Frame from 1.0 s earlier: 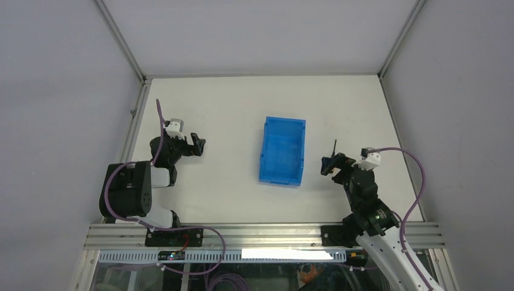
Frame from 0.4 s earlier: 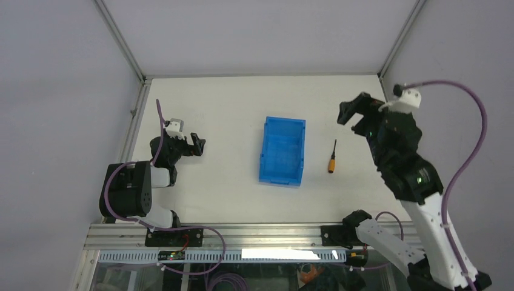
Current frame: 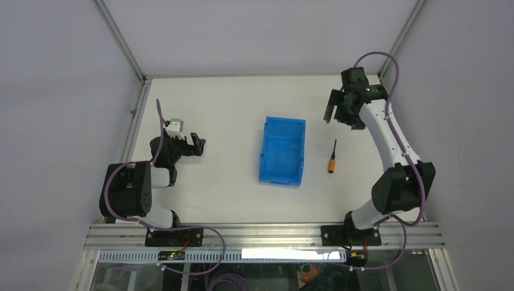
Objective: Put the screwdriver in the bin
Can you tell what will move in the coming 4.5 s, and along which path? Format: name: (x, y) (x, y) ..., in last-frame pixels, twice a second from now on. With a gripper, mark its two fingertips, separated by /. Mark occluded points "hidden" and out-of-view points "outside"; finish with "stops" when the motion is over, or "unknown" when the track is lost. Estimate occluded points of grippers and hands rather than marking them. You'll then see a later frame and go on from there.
orange-handled screwdriver: (333, 158) (333, 158) (336, 154) (336, 137) (285, 140) (280, 159) stops
robot's right gripper: (330, 121)/(352, 127) (327, 163)/(337, 165) (336, 158)/(338, 159) (334, 141)/(337, 142) (281, 144)/(285, 144) (278, 166)/(281, 166) (276, 160)/(284, 161) (283, 129)/(309, 128) (316, 152)/(341, 152) unknown

